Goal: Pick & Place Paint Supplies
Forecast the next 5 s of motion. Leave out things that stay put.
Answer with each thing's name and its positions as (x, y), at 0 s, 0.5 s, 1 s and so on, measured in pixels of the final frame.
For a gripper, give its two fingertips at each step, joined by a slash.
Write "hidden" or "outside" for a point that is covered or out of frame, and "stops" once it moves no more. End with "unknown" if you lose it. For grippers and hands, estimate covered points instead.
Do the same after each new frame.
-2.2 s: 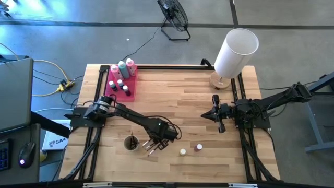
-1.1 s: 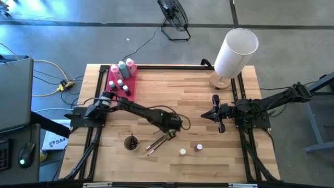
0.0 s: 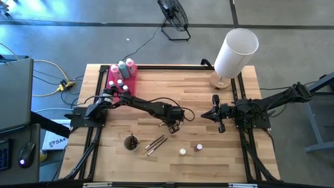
thin dark-handled paintbrush: (168, 122) (174, 118) (174, 118) (174, 120) (175, 120) (175, 121) (175, 121) (175, 119) (178, 114) (181, 108) (184, 103)
robot's left gripper: (171, 118)/(172, 121) (161, 121)/(163, 125) (155, 123)/(157, 126) (157, 122)/(159, 126) (159, 123)/(161, 127) (160, 124)/(161, 126) (160, 125)/(160, 125) (160, 125)/(160, 125) (159, 114)/(159, 114) (164, 108)/(164, 108) (171, 104)/(171, 104)
robot's right gripper: (201, 116)/(201, 116) (201, 116)/(201, 116) (201, 116)/(201, 116) (201, 116)/(201, 116) (201, 116)/(201, 116) (201, 116)/(201, 116) (201, 116)/(201, 116) (201, 116)/(201, 116) (207, 112)/(207, 111) (208, 112)/(208, 112) (199, 118)/(199, 118)

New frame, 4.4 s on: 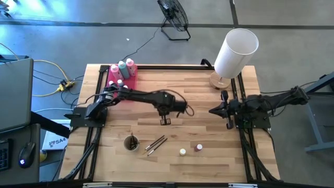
thin dark-handled paintbrush: (181, 109) (184, 104) (186, 102) (185, 107) (185, 109) (185, 109) (185, 109) (185, 109) (185, 109) (186, 112) (194, 118)
robot's left gripper: (163, 110)/(163, 110) (170, 104)/(170, 104) (173, 106)/(173, 106) (174, 112)/(174, 112) (175, 112)/(175, 112) (175, 113)/(175, 113) (175, 110)/(175, 111) (174, 108)/(176, 110) (173, 98)/(174, 101) (165, 91)/(166, 95) (174, 110)/(173, 114)
robot's right gripper: (209, 111)/(209, 111) (202, 119)/(202, 119) (194, 113)/(194, 112) (191, 111)/(192, 106) (191, 108)/(191, 105) (191, 107)/(191, 107) (191, 107)/(191, 107) (191, 106)/(191, 106) (191, 106)/(191, 106) (191, 109)/(191, 109) (196, 117)/(196, 116)

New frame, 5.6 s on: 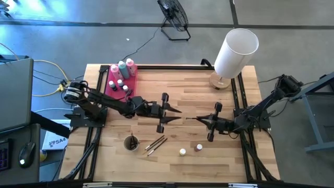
thin dark-handled paintbrush: (197, 119) (197, 119) (196, 118) (195, 117) (195, 117) (195, 117) (194, 117) (193, 116) (182, 114) (158, 111) (139, 124)
robot's left gripper: (182, 113)/(181, 117) (186, 117)/(185, 122) (189, 117)/(188, 122) (189, 116)/(188, 121) (189, 116)/(189, 121) (189, 118)/(189, 119) (189, 118)/(189, 119) (189, 117)/(189, 118) (185, 110)/(185, 110) (158, 105)/(158, 106) (138, 120)/(138, 121)
robot's right gripper: (197, 119)/(197, 118) (196, 119)/(196, 119) (196, 119)/(196, 119) (195, 117)/(196, 117) (195, 117)/(196, 117) (195, 117)/(195, 117) (195, 117)/(195, 117) (195, 119)/(196, 115) (204, 117)/(207, 110) (208, 116)/(211, 110) (208, 117)/(211, 110)

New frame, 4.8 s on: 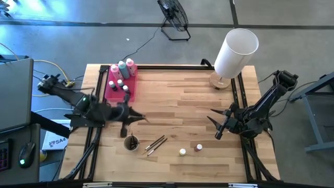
thin dark-handled paintbrush: (145, 119) (129, 131) (131, 140) (133, 142) stops
robot's left gripper: (145, 116)/(145, 117) (129, 129)/(129, 130) (130, 140)/(130, 141) (131, 142)/(132, 143) (131, 142)/(132, 145) (133, 132)/(137, 138) (134, 125)/(137, 132) (134, 120)/(138, 127) (148, 115)/(152, 122) (153, 114)/(157, 121) (153, 114)/(157, 121)

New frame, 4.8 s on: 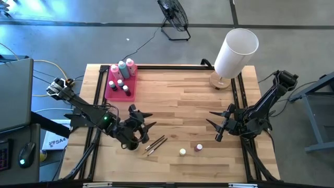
robot's left gripper: (153, 114)/(157, 121) (153, 114)/(157, 121) (156, 112)/(159, 119) (163, 112)/(165, 119) (163, 114)/(165, 122) (163, 114)/(165, 122) (163, 114)/(165, 122) (164, 116)/(165, 124) (164, 118)/(164, 126) (164, 122)/(164, 130) (164, 122)/(164, 130)
robot's right gripper: (207, 119)/(209, 113) (207, 119)/(209, 113) (207, 119)/(209, 113) (207, 119)/(209, 113) (207, 119)/(209, 113) (207, 119)/(209, 113) (207, 119)/(209, 113) (208, 123)/(210, 116) (208, 142)/(207, 135) (211, 148)/(210, 142) (210, 152)/(210, 152)

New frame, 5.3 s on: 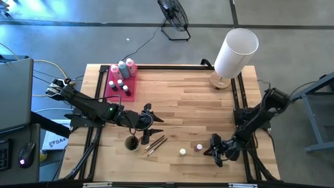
small mauve paint bottle with white cap: (198, 148) (195, 144) (190, 136) (185, 128) (180, 121) stops
robot's left gripper: (164, 122)/(164, 130) (163, 122)/(163, 131) (162, 122)/(162, 131) (162, 122)/(162, 130) (162, 122)/(162, 131) (162, 122)/(162, 130) (162, 118)/(162, 126) (166, 116)/(166, 120) (170, 118)/(170, 122) (173, 113)/(173, 117) (172, 114)/(172, 118)
robot's right gripper: (205, 155)/(205, 155) (195, 150)/(195, 150) (189, 139)/(189, 139) (183, 131)/(183, 131) (177, 128)/(177, 128) (177, 129)/(177, 129) (185, 127)/(185, 127) (201, 120)/(201, 120) (212, 108)/(212, 108) (214, 101)/(214, 101) (214, 101)/(214, 101)

